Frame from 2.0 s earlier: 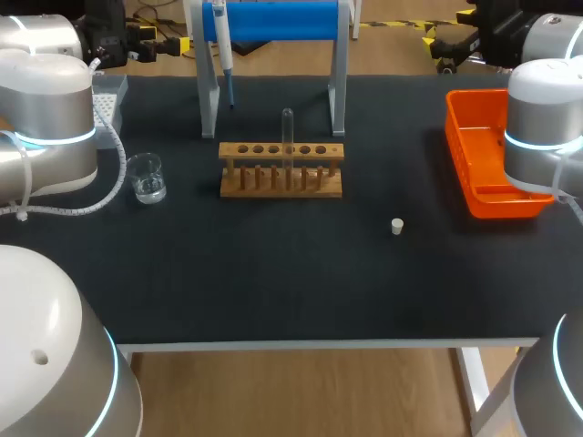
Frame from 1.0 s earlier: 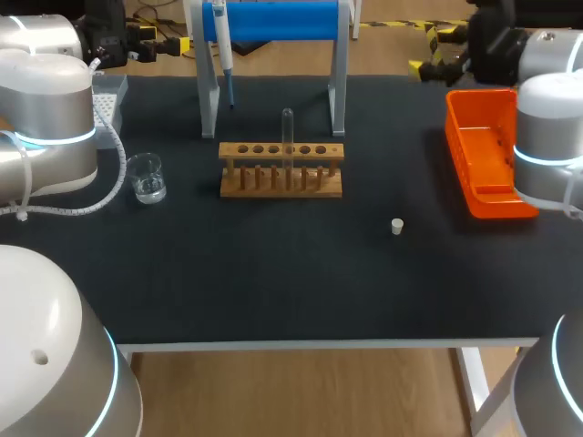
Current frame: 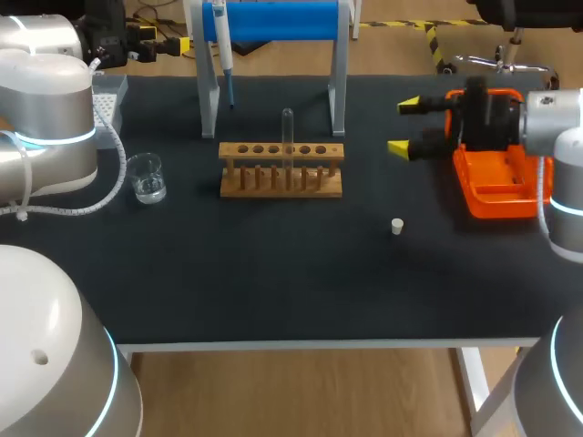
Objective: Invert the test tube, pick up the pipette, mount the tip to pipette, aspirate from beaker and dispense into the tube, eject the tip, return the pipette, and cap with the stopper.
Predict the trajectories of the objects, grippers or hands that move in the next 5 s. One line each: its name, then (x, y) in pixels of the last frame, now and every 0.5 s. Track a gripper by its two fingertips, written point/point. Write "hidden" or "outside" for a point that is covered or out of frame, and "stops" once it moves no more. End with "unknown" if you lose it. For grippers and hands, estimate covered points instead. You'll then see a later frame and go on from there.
robot's left gripper: (157, 32)/(186, 41) (157, 32)/(186, 41) (189, 52)/(217, 71) (220, 93)/(245, 119) (221, 108)/(245, 133) stops
robot's right gripper: (386, 144)/(394, 111) (374, 157)/(382, 122) (375, 158)/(382, 122) (375, 158)/(382, 122) (375, 158)/(382, 122) (375, 158)/(382, 122) (356, 148)/(361, 111) (317, 135)/(319, 99) (299, 132)/(297, 99) (287, 138)/(281, 107) (281, 143)/(272, 113)

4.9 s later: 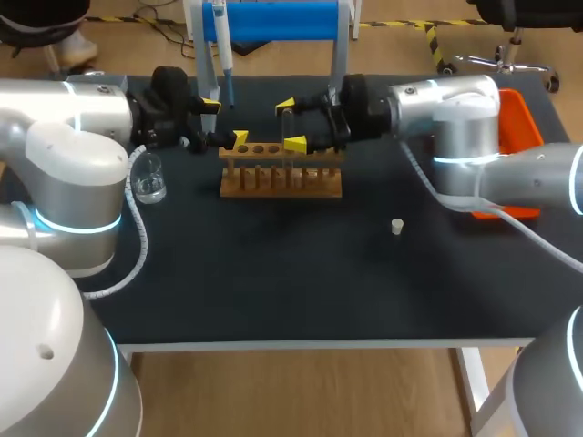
clear glass test tube: (288, 148) (288, 148) (288, 148) (287, 146) (288, 144) (288, 140) (289, 136) (290, 130) (289, 125) (293, 120) (317, 121)
robot's right gripper: (281, 143)/(273, 113) (279, 143)/(271, 113) (275, 135)/(271, 120) (273, 131)/(271, 125) (274, 129)/(272, 123) (274, 125)/(273, 119) (276, 120)/(274, 113) (276, 114)/(274, 107) (274, 107)/(273, 100) (278, 98)/(277, 91) (301, 98)/(300, 91)

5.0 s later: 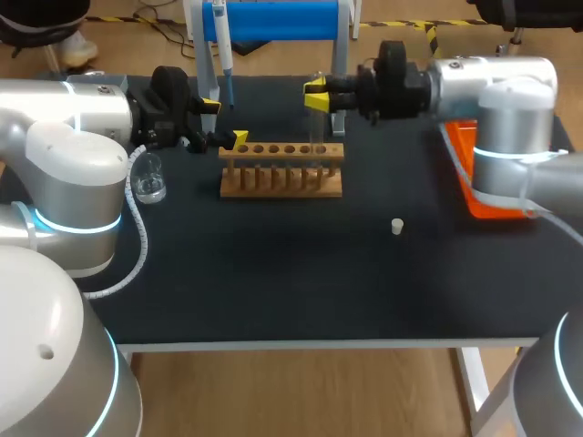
clear glass test tube: (317, 121) (329, 126) (330, 121) (334, 127) (336, 129) (340, 132) (343, 136) stops
robot's left gripper: (221, 108)/(245, 133) (221, 108)/(245, 133) (221, 108)/(245, 133) (221, 108)/(245, 133) (221, 108)/(245, 133) (221, 108)/(245, 133) (221, 108)/(245, 133) (221, 108)/(245, 133) (221, 108)/(245, 133) (237, 99)/(256, 140) (253, 96)/(261, 147)
robot's right gripper: (301, 98)/(300, 91) (314, 103)/(313, 96) (315, 99)/(314, 93) (316, 90)/(315, 91) (314, 94)/(315, 100) (319, 91)/(318, 99) (322, 99)/(321, 108) stops

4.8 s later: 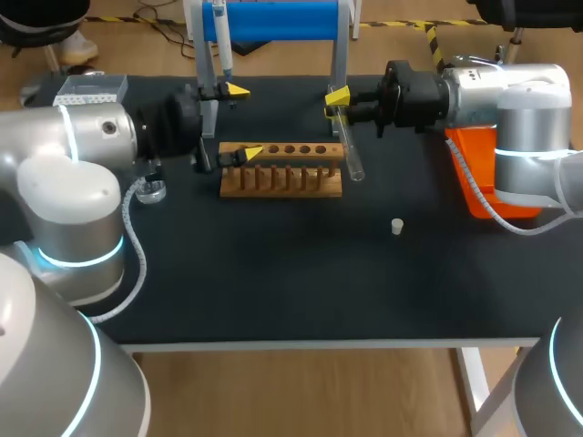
robot's left gripper: (250, 97)/(262, 145) (248, 94)/(253, 146) (266, 92)/(269, 144) (274, 97)/(274, 145) (299, 114)/(294, 154) (331, 123)/(326, 160) (354, 130)/(348, 168) (362, 133)/(356, 172) (366, 131)/(358, 170) (365, 138)/(359, 164) (363, 149)/(361, 157)

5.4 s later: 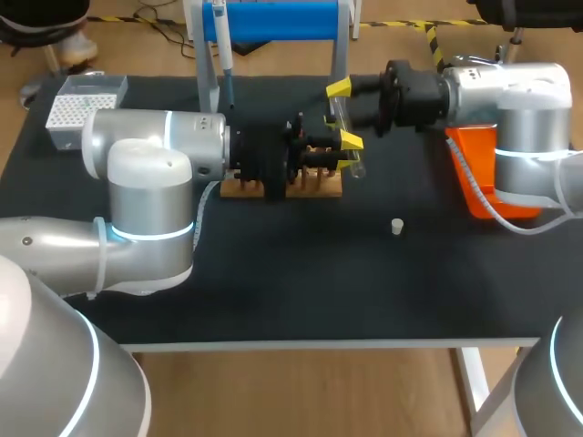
clear glass test tube: (347, 133) (347, 132) (347, 132) (347, 132) (347, 132) (347, 132) (347, 132) (347, 132) (347, 132) (344, 129) (339, 118)
robot's left gripper: (363, 149)/(361, 157) (363, 149)/(361, 157) (363, 149)/(361, 157) (363, 149)/(361, 157) (363, 149)/(361, 157) (363, 149)/(361, 157) (363, 149)/(361, 157) (363, 149)/(361, 157) (363, 149)/(361, 157) (360, 143)/(359, 152) (348, 107)/(348, 118)
robot's right gripper: (323, 94)/(321, 117) (327, 86)/(323, 121) (366, 94)/(358, 108) (368, 101)/(360, 102) (384, 133)/(386, 116) (368, 168)/(380, 141) (346, 184)/(361, 155) (339, 185)/(354, 156) (334, 185)/(348, 157) stops

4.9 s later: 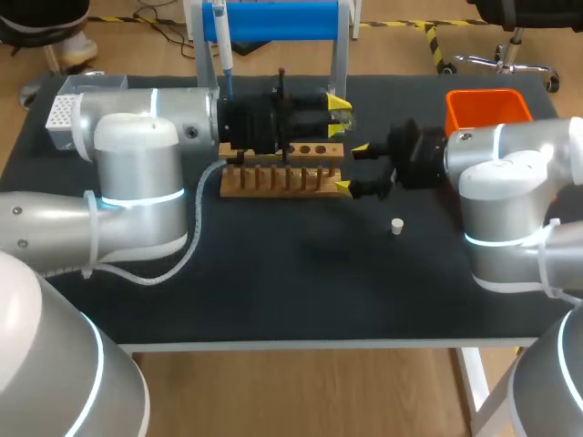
clear glass test tube: (341, 118) (330, 115) (321, 113) (312, 112) (305, 113) (298, 114) (292, 109) (291, 109) (294, 113) (291, 117) (289, 118)
robot's left gripper: (352, 110)/(352, 121) (338, 105)/(339, 117) (337, 105)/(338, 117) (325, 92)/(327, 103) (315, 85)/(318, 94) (308, 82)/(311, 89) (301, 72)/(303, 79) (299, 73)/(301, 80) (300, 80)/(303, 87) (299, 90)/(301, 96) (295, 95)/(297, 102)

